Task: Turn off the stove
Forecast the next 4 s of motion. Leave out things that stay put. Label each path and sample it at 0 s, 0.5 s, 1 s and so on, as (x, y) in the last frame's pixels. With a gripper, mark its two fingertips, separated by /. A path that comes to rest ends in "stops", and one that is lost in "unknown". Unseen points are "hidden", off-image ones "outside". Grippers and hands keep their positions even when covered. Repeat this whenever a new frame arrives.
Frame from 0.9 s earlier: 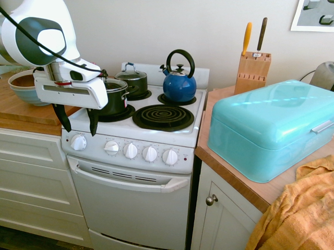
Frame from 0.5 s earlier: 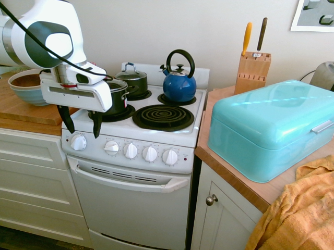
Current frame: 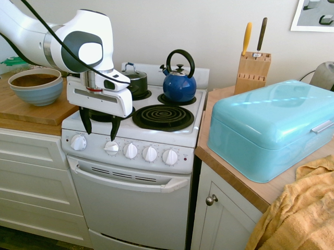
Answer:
robot gripper: (89, 134)/(112, 141) (94, 138)/(110, 143) (101, 140)/(109, 142) (107, 141)/(109, 141) (113, 145)/(115, 145) (114, 145)/(115, 145) (114, 148)/(115, 149) (112, 152)/(114, 153) (111, 154)/(113, 155)

